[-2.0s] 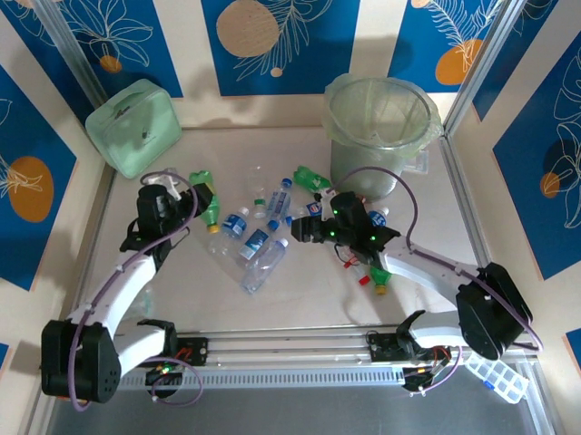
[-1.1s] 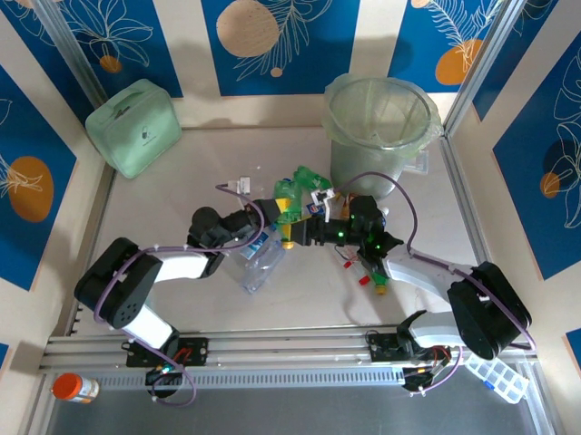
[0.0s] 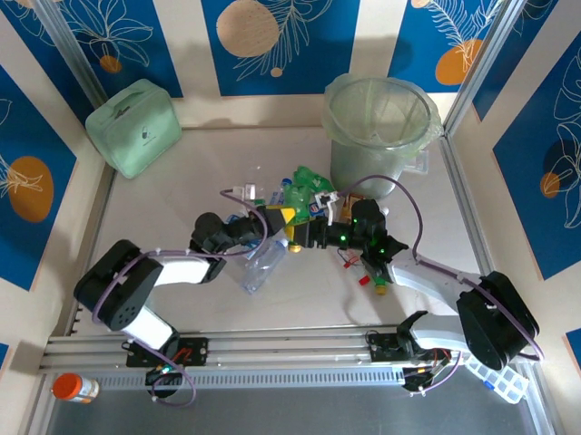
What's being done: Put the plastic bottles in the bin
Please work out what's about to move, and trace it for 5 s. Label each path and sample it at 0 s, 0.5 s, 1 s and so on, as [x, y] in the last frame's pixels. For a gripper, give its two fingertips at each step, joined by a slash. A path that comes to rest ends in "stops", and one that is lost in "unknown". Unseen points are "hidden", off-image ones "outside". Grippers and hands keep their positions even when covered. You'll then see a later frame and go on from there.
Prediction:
green bottle with yellow cap: [297, 214] [297, 214] [321, 162] [346, 110] [360, 92] [359, 115] [358, 121] hidden hidden hidden hidden
robot's left gripper: [291, 208]/[293, 211] [233, 210]/[253, 207] [217, 232]/[240, 227] [217, 232]/[239, 226] [215, 232]/[237, 225] [215, 233]/[237, 226] [216, 234]/[238, 227] [216, 236]/[239, 229] [216, 235]/[240, 229] [217, 236]/[241, 230] [221, 237]/[245, 232]
robot's right gripper: [288, 228]/[295, 224] [290, 229]/[303, 223] [297, 187]/[316, 180] [339, 86]/[362, 85] [358, 115]/[377, 116] [356, 133]/[374, 134] [351, 146]/[371, 145] [349, 144]/[373, 144] [360, 102]/[387, 102] [317, 148]/[337, 143] [297, 221]/[313, 215]

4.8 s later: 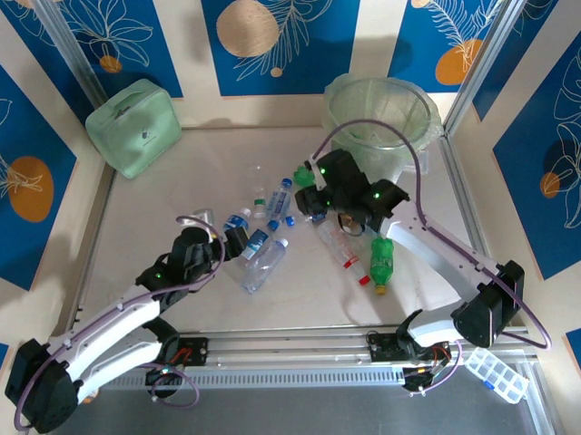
clear unlabelled bottle with white cap: [264, 266] [264, 266] [264, 266] [264, 266] [265, 266] [281, 247] [299, 234] [303, 226] [305, 223] [305, 226] [301, 237]
robot's left gripper: [218, 236]/[242, 231] [230, 233]/[255, 231] [231, 261]/[258, 266] [236, 275]/[263, 285] [252, 277]/[269, 285] [267, 264]/[281, 270] [288, 252]/[300, 258] [293, 246]/[304, 251] [293, 243]/[306, 250] [290, 243]/[311, 254] [260, 231]/[284, 243]
robot's right gripper: [303, 197]/[320, 191] [292, 231]/[307, 226] [292, 235]/[308, 232] [294, 226]/[312, 224] [296, 226]/[314, 225] [309, 221]/[326, 225] [310, 216]/[326, 220] [303, 218]/[312, 220] [305, 218]/[311, 220] [304, 220]/[309, 221] [302, 227]/[310, 226]

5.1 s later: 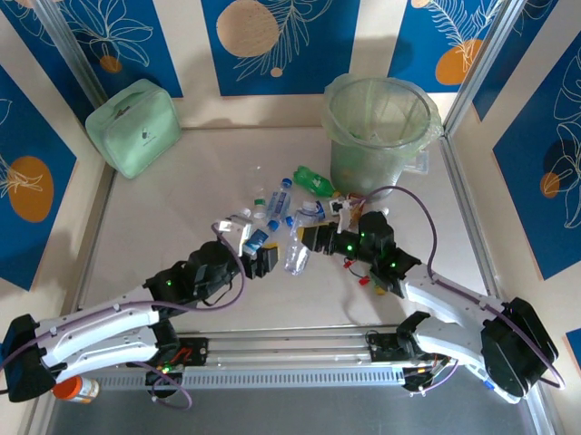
clear unlabelled bottle with white cap: [300, 240] [296, 229] [319, 170] [362, 106] [383, 104] [379, 127] [372, 139] [367, 140] stops
robot's left gripper: [249, 233]/[275, 243] [232, 235]/[260, 242] [222, 235]/[248, 240] stops
robot's right gripper: [299, 230]/[308, 227] [288, 230]/[299, 223] [306, 170]/[321, 166] [362, 87]/[378, 89] [382, 97]/[397, 102] [373, 128]/[387, 133] [360, 142]/[378, 149] [361, 127]/[385, 135] [358, 113]/[382, 117] [324, 200]/[345, 193] [326, 240]/[348, 230]

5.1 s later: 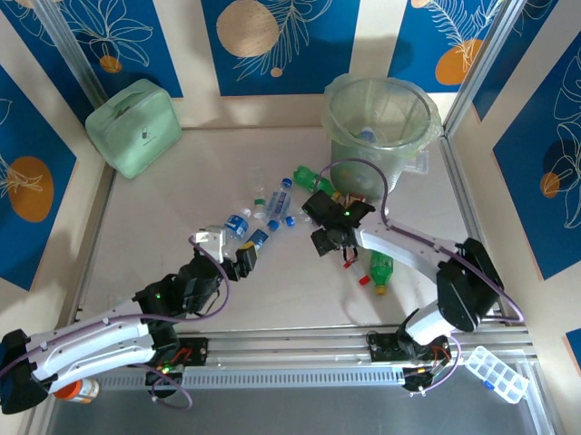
clear bottle with red cap: [342, 251] [342, 251] [340, 251] [339, 247] [333, 215] [331, 183] [352, 158] [374, 133] [389, 119] [389, 128] [389, 133]
robot's left gripper: [222, 239]/[249, 242] [221, 238]/[249, 242] [221, 238]/[249, 242] [221, 238]/[249, 242] [232, 238]/[257, 245] [236, 239]/[260, 248] stops
robot's right gripper: [327, 243]/[348, 232] [333, 251]/[353, 240] [333, 252]/[345, 244] [330, 250]/[342, 243] [320, 228]/[331, 223] [329, 175]/[342, 171] [393, 89]/[406, 91] [383, 98]/[393, 101] [385, 120]/[399, 123] [375, 138]/[395, 141] [379, 117]/[404, 123]

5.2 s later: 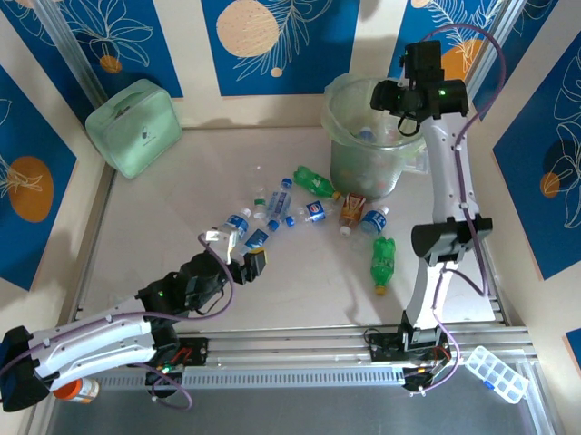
bottle with blue label and blue cap: [254, 245] [254, 245] [254, 245] [254, 245] [254, 245] [255, 245] [258, 244] [266, 239] [269, 235] stops
robot's left gripper: [236, 239]/[261, 247] [233, 238]/[259, 245] [233, 233]/[260, 237] [240, 235]/[266, 242] [245, 240]/[266, 246] [248, 247]/[270, 254] [252, 250]/[265, 254] [263, 245]/[274, 249] [269, 241]/[279, 245] stops
robot's right gripper: [380, 101]/[403, 105] [326, 169]/[343, 167] [314, 220]/[330, 217] [311, 223]/[327, 221] [318, 214]/[333, 214] [317, 215]/[332, 214] [317, 214]/[332, 214] [304, 219]/[319, 221] [279, 232]/[292, 233] [276, 232]/[286, 233] [276, 234]/[285, 235]

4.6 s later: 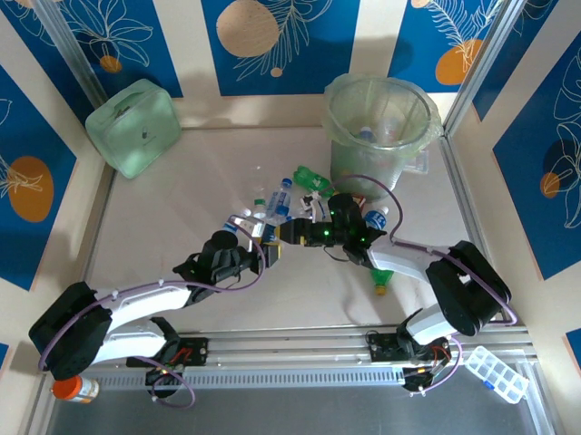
bottle with blue label and blue cap: [269, 235] [269, 235] [274, 230] [294, 208] [341, 147] [398, 98] [398, 111] hidden [383, 140] stops
robot's left gripper: [269, 241]/[279, 246] [268, 242]/[281, 248] [263, 234]/[283, 246] [226, 228]/[250, 234] [226, 234]/[249, 238] [228, 238]/[251, 241] [227, 239]/[250, 242] [226, 239]/[250, 241] [225, 239]/[250, 241] [222, 238]/[246, 240] [209, 236]/[236, 236]
robot's right gripper: [276, 232]/[285, 233] [276, 234]/[285, 235] [280, 229]/[288, 228] [291, 222]/[303, 218] [345, 136]/[363, 137] [393, 91]/[411, 98] [386, 118]/[405, 120] [382, 130]/[401, 130] [373, 135]/[398, 135] [376, 106]/[404, 108] [315, 162]/[338, 156]

